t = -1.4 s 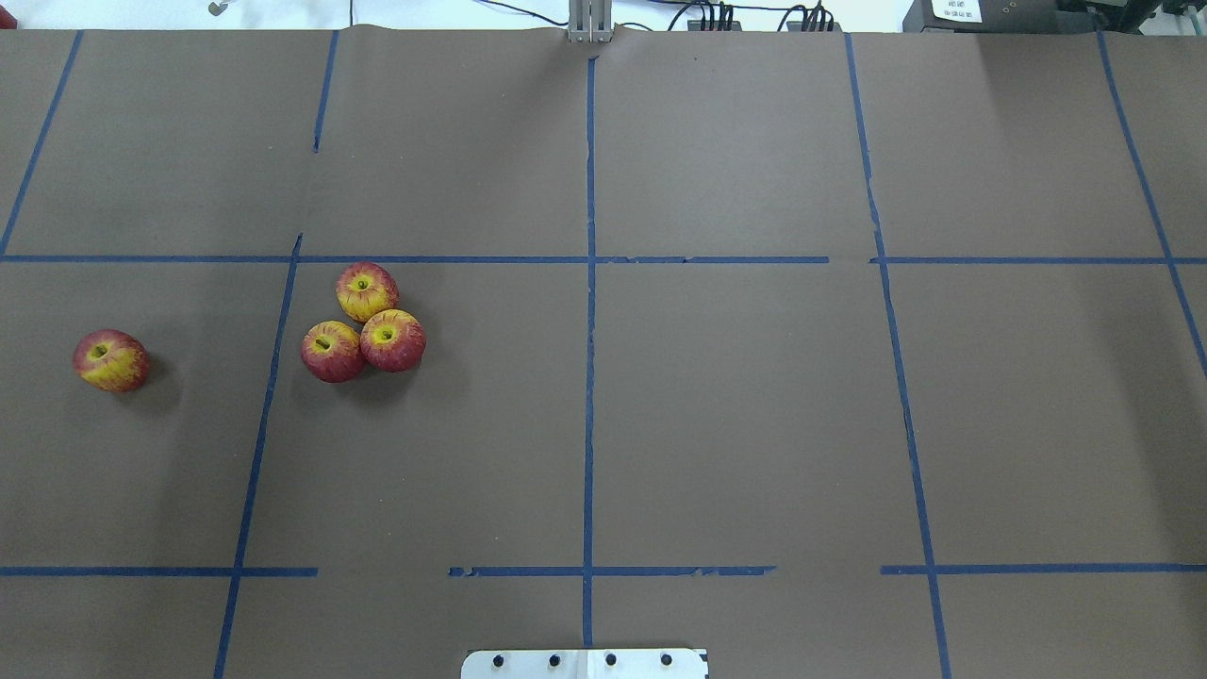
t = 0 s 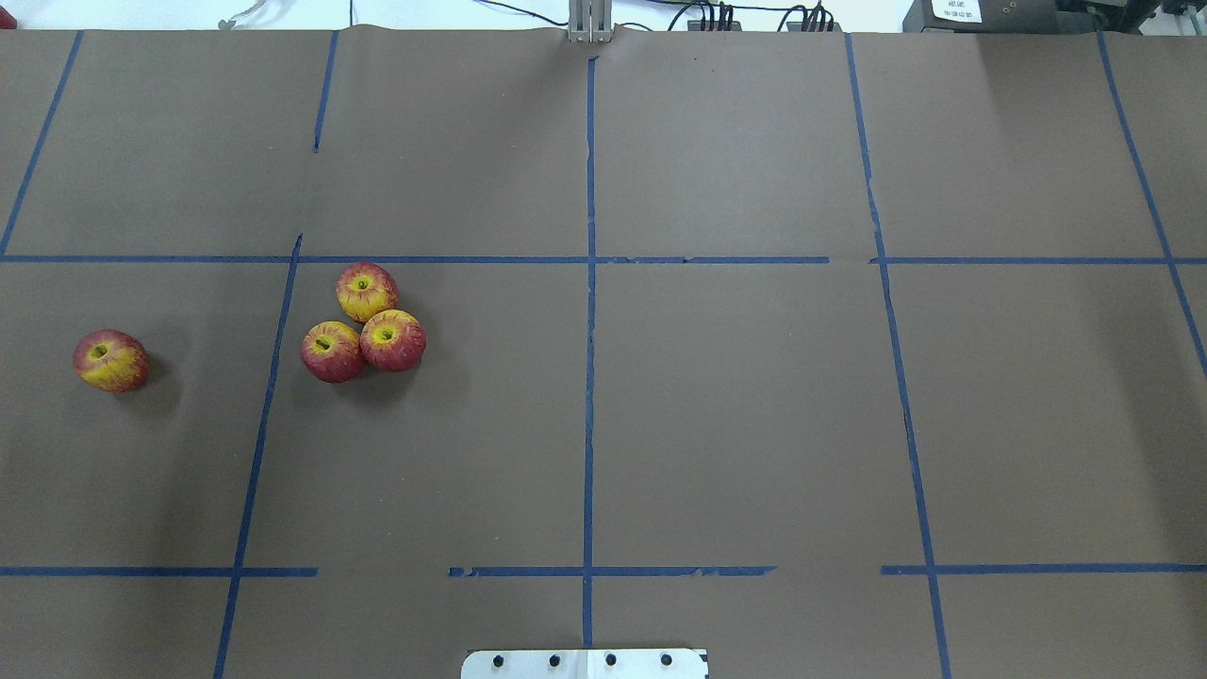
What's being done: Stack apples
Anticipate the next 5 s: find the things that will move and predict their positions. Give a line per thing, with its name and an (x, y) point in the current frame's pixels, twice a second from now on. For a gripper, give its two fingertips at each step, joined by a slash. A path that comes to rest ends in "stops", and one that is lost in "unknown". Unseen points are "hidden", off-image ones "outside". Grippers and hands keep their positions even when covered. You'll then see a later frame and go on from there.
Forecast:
red-yellow apple: (111, 360) (111, 360) (111, 360) (111, 360) (111, 360) (111, 362) (120, 355) (262, 300) (325, 298) (342, 309) (344, 312)
robot's left gripper: outside outside/(36, 295) (38, 337)/(110, 330) (57, 351)/(128, 346) (73, 352)/(143, 348) (86, 356)/(140, 352) (117, 334)/(171, 329) (242, 287)/(297, 273) (311, 295)/(365, 282) (316, 306)/(369, 294) (319, 312)/(372, 301)

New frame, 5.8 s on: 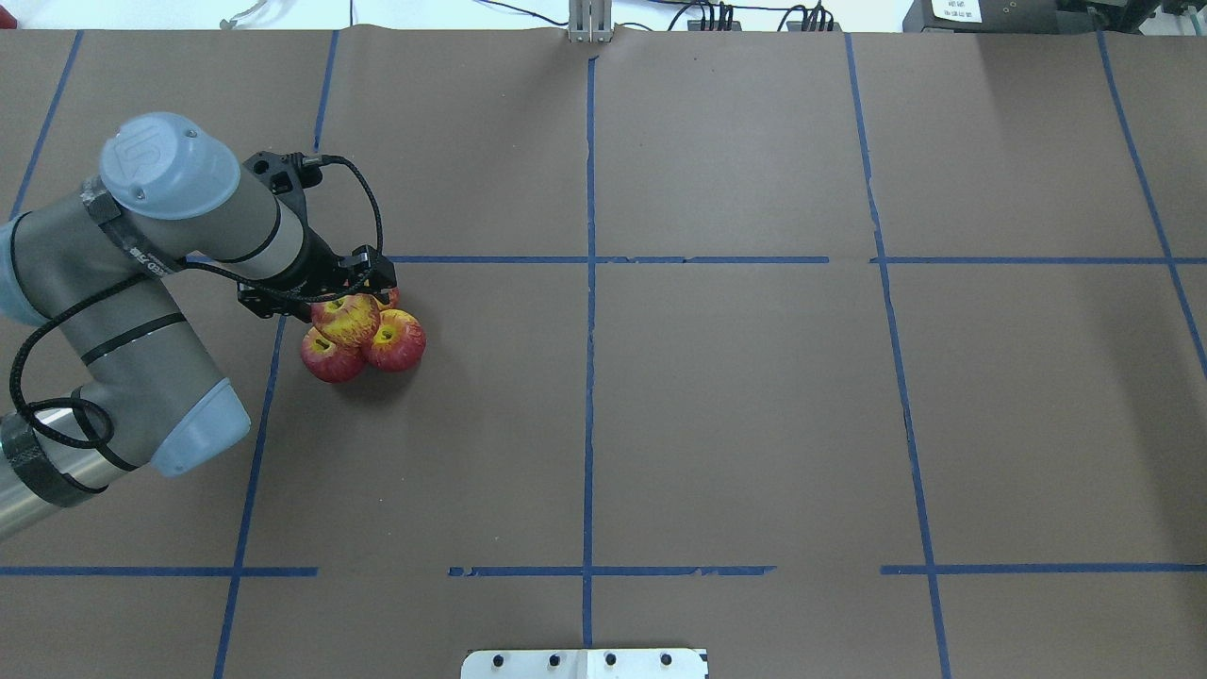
robot's left gripper: (308, 313)/(379, 297) (271, 266)/(345, 252) (106, 190)/(192, 187) outside outside outside outside outside outside outside outside

